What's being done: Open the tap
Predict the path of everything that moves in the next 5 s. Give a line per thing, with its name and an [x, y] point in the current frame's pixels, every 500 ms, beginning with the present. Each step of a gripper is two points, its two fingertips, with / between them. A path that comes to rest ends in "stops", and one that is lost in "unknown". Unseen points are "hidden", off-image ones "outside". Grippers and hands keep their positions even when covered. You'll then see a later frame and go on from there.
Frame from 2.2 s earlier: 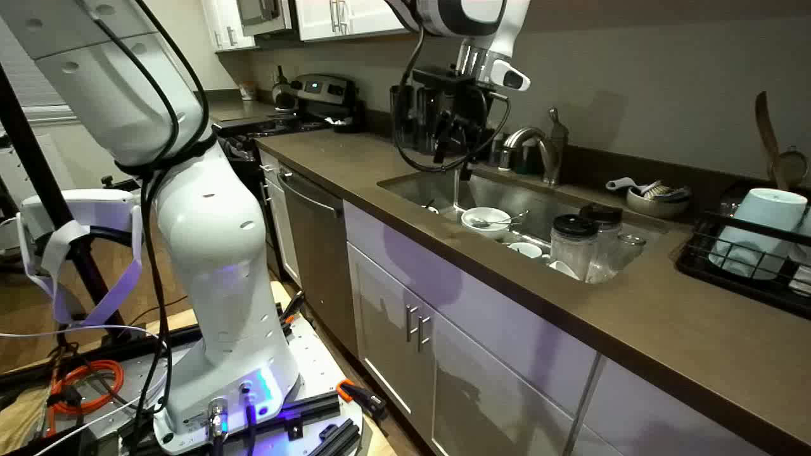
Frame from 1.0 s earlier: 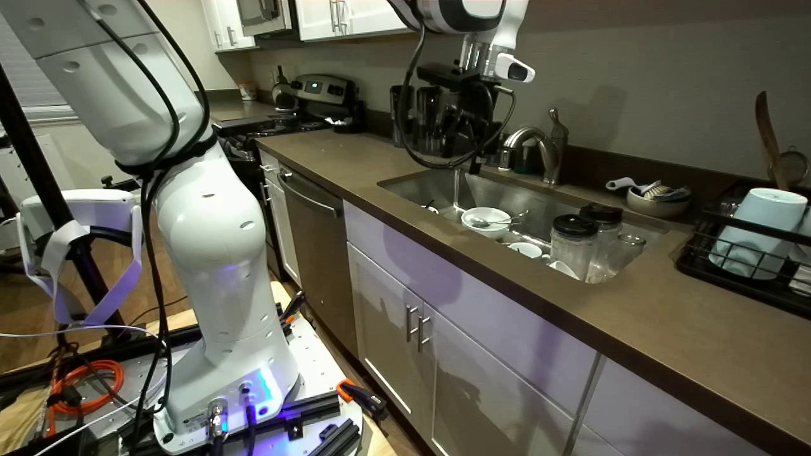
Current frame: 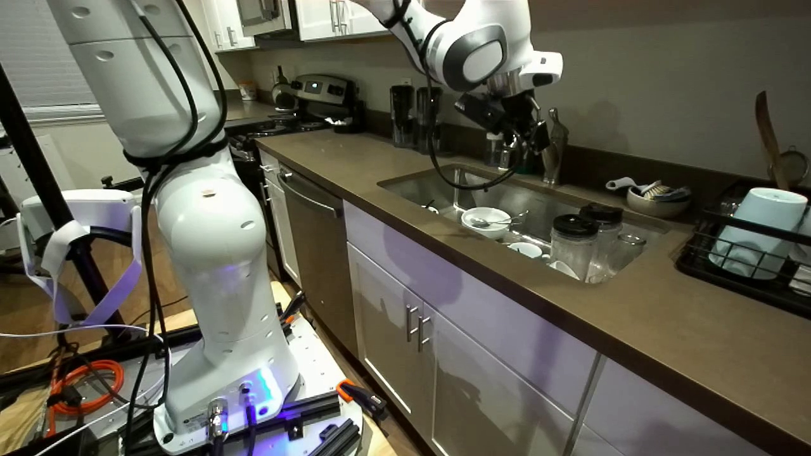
gripper: [535, 160]/[510, 145] [557, 152]/[531, 139] [592, 118]/[557, 115] [563, 97]/[541, 97] [543, 110]/[538, 110] [539, 115]/[539, 115] [548, 114]/[547, 114] [553, 121]/[552, 121] [554, 123]/[553, 123] [555, 122]/[554, 122] [560, 112]/[559, 112]

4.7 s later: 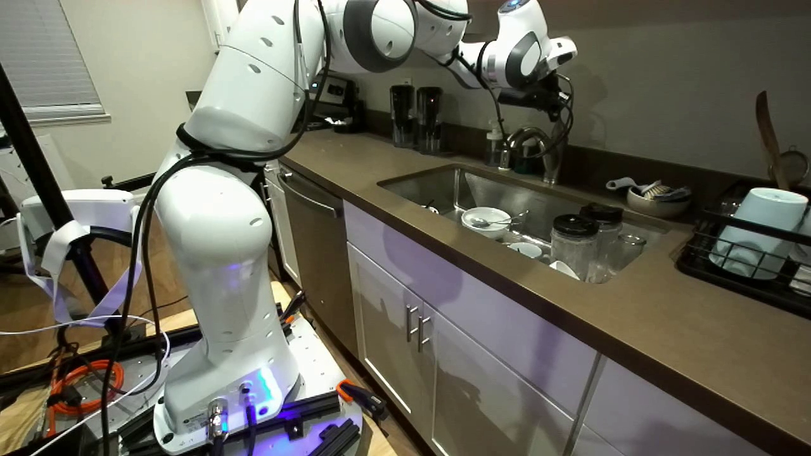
gripper: [556, 119]/[555, 119] [566, 100]/[565, 100] [569, 91]/[568, 91] [576, 98]/[575, 98] [572, 110]/[571, 110] [556, 115]/[556, 115] [549, 116]/[548, 116] [555, 113]/[554, 113] stops

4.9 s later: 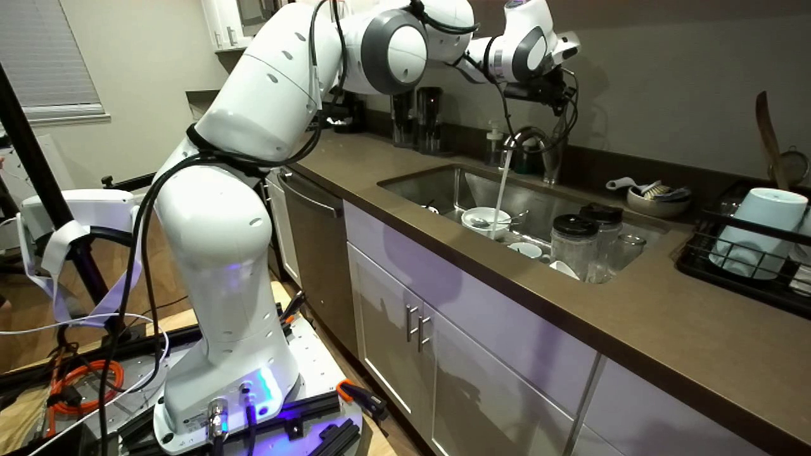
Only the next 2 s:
gripper: [560, 114]/[560, 114] [560, 114]/[560, 114] [561, 114]/[560, 114] [565, 113]/[565, 113] [583, 106]/[582, 105]

